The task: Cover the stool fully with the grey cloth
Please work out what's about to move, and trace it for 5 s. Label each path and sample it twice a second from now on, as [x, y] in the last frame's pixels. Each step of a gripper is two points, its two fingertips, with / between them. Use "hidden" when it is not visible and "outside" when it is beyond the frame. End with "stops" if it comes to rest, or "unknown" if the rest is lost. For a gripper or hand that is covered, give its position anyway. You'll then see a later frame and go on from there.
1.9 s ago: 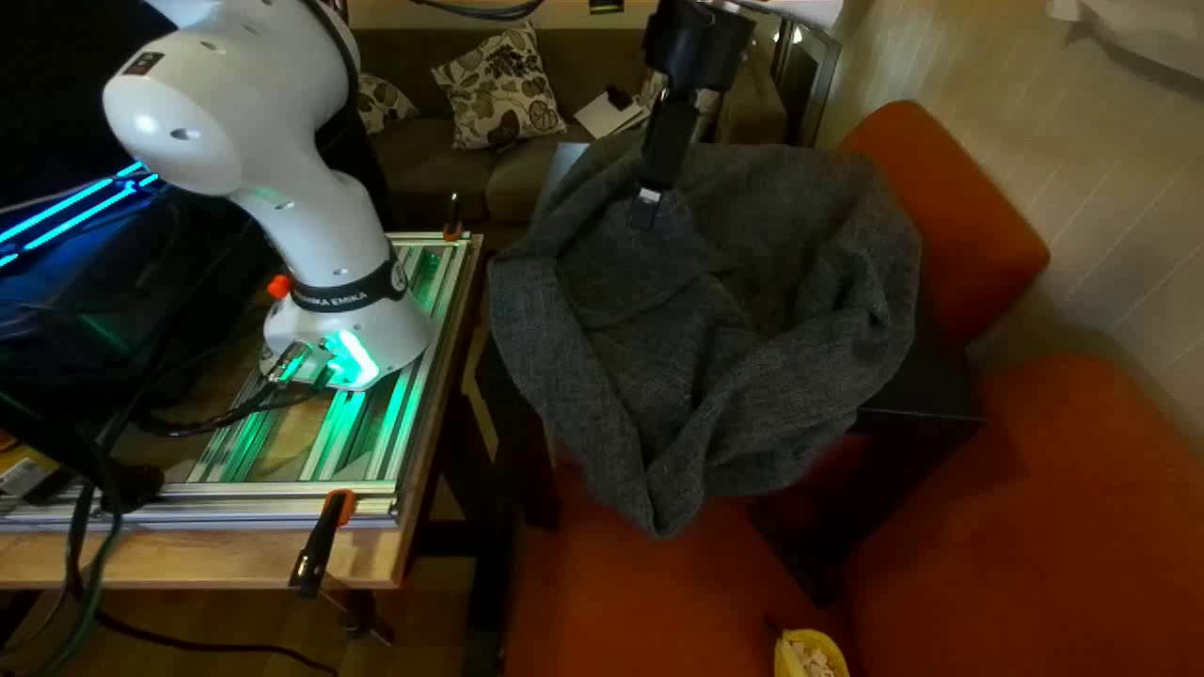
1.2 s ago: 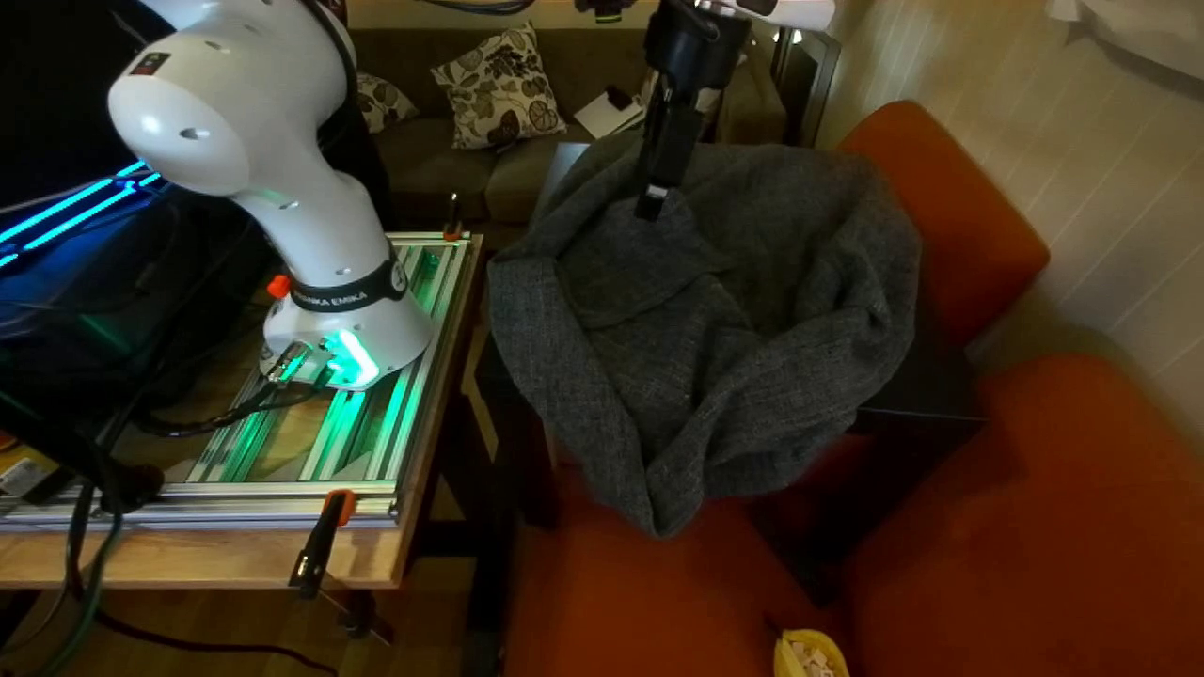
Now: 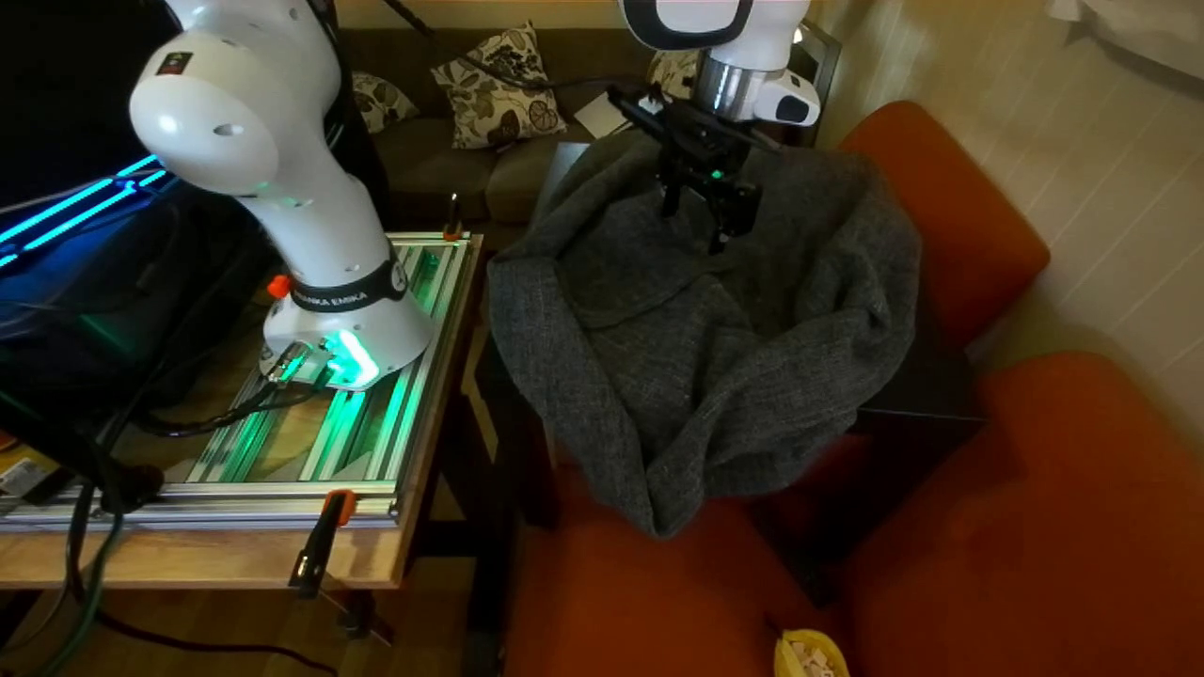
gripper: [714, 252]/[670, 218] [740, 254]/[694, 222] [728, 278]/[692, 251] [717, 270]/[705, 261] [715, 236]/[711, 233] [696, 197]/[692, 194] [724, 197]/[703, 180] [750, 199]/[696, 177] [718, 244]/[663, 221] [728, 270]/[678, 251] [726, 276]/[701, 267]

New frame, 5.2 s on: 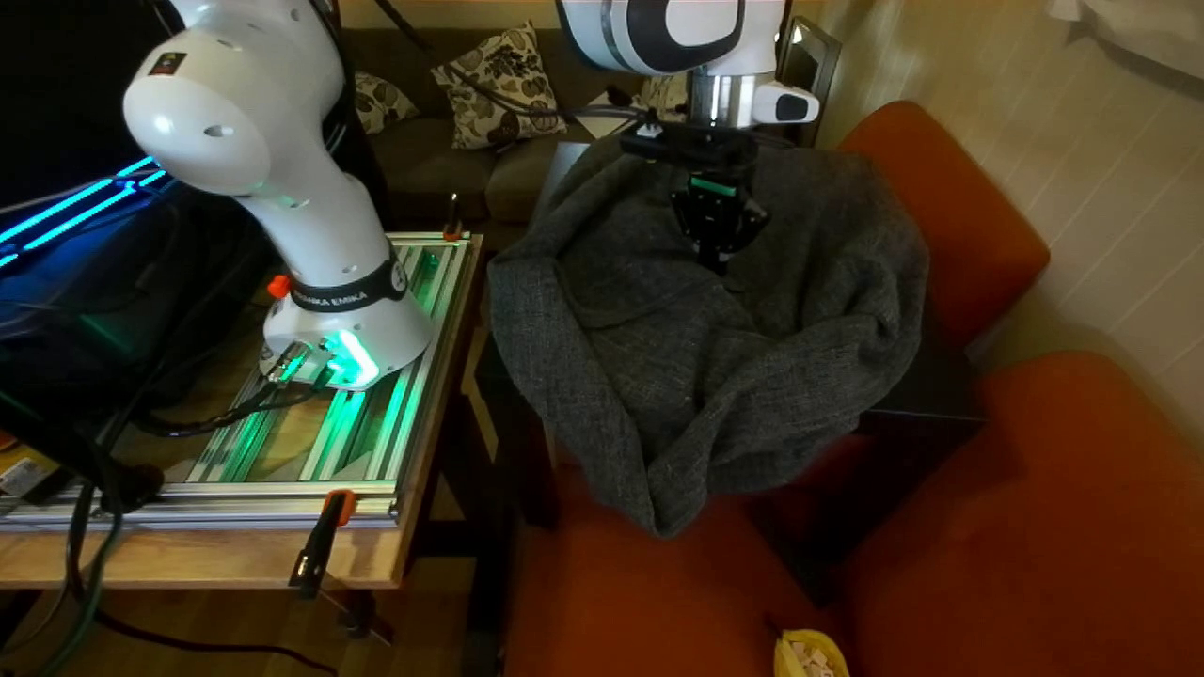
gripper: [720, 276]/[707, 271] [709, 269]/[708, 269] [656, 212]/[655, 211] [517, 174]/[515, 172] [437, 168]/[436, 166] [427, 209]/[422, 194] [484, 253]/[459, 203] [581, 223]/[538, 163] [670, 196]/[623, 157] [727, 203]/[689, 183] [725, 237]/[711, 232]

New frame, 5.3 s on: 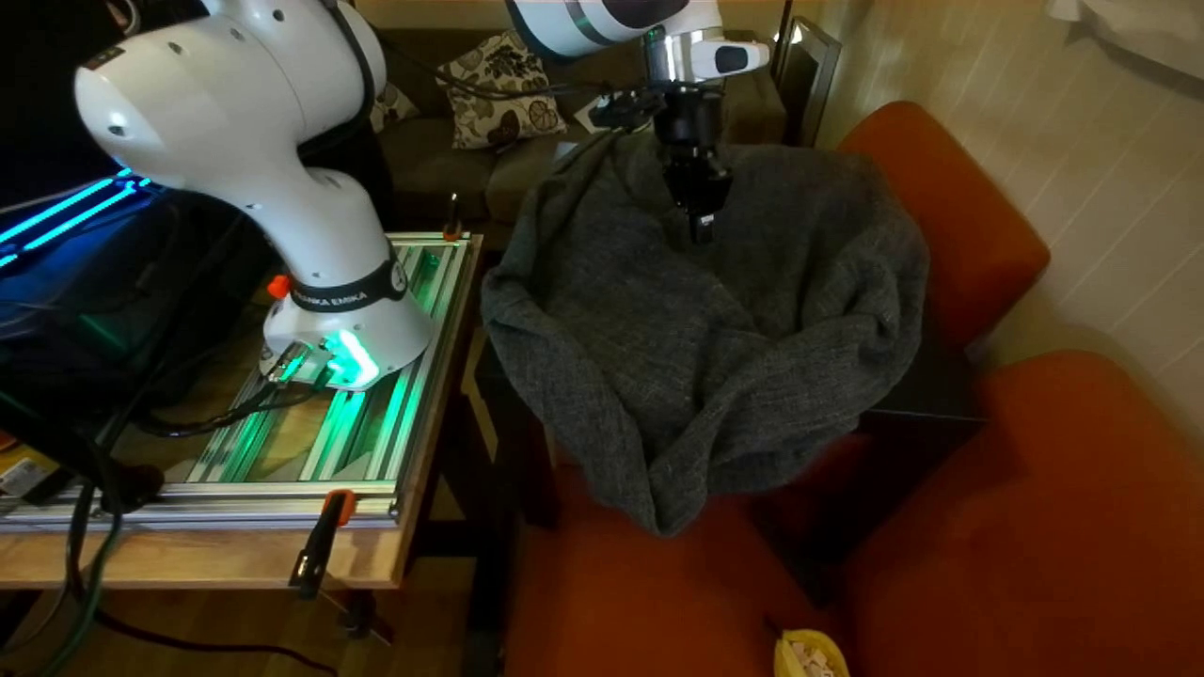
grey cloth: [700, 316] [700, 316] [700, 314] [693, 306] [676, 303] stops
gripper: [705, 242]/[702, 241] [690, 261]/[690, 261] [690, 255]/[690, 255] [668, 238]/[668, 237] [603, 232]/[602, 231] [585, 229]/[585, 228] [657, 226]/[656, 226] [684, 235]/[682, 234] [776, 166]/[747, 147] [871, 189]/[826, 166] [883, 202]/[840, 179]

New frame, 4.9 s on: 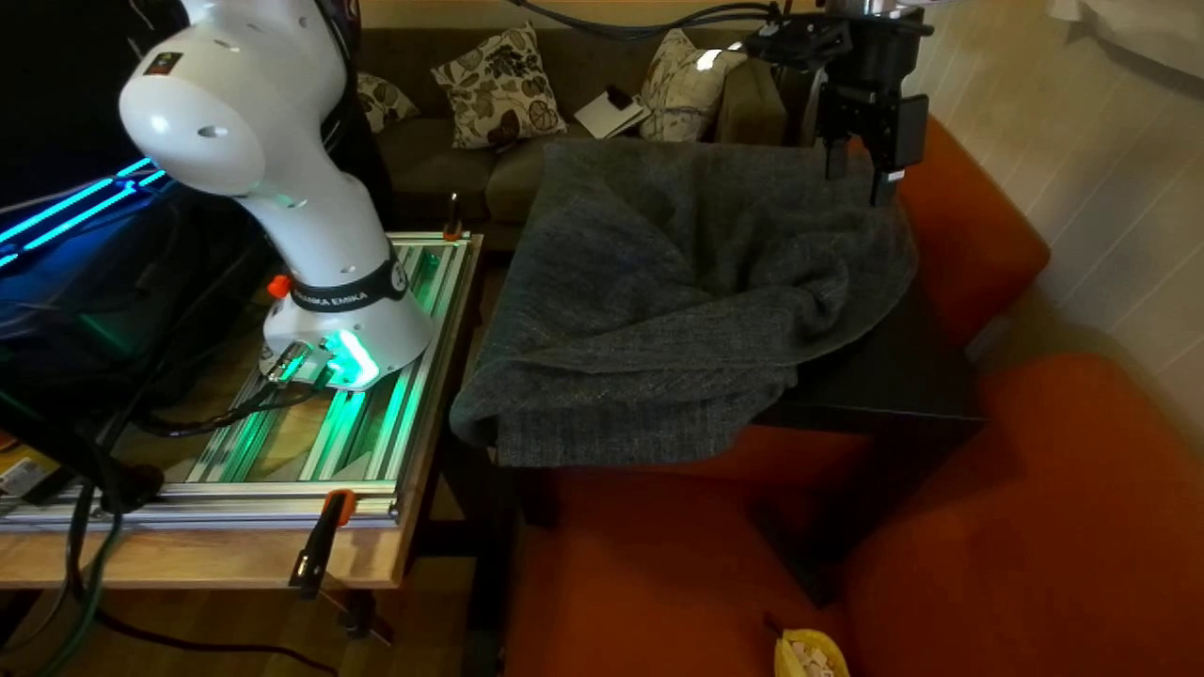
grey cloth: [672, 297] [672, 297] [672, 297] [672, 297] [673, 299] [672, 299] [683, 300] [704, 302] [724, 304] [737, 309] [747, 315]
gripper: [882, 202]/[839, 180] [894, 216]/[861, 203] [901, 262]/[884, 254] [885, 280]/[872, 267] [857, 374]/[859, 343] [845, 380]/[848, 365] [841, 366]/[841, 365] [936, 354]/[936, 354] [1067, 366]/[1067, 366] [1128, 435]/[1128, 435] [1144, 474]/[1144, 474]

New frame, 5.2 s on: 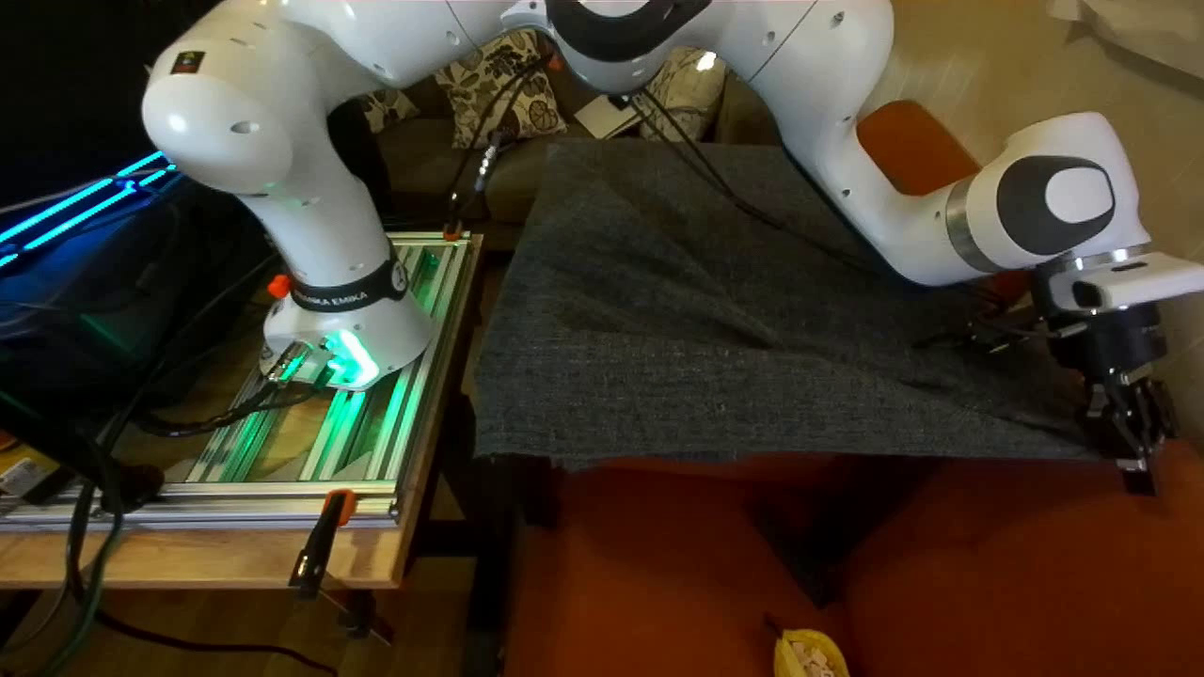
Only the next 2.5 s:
grey cloth: [751, 318] [740, 316] [729, 315] stops
gripper: [1148, 488]/[1151, 486] [1187, 505]/outside [1201, 419]/outside [1165, 361]/[1202, 364] [1022, 332]/[1066, 310] [952, 282]/[997, 233]

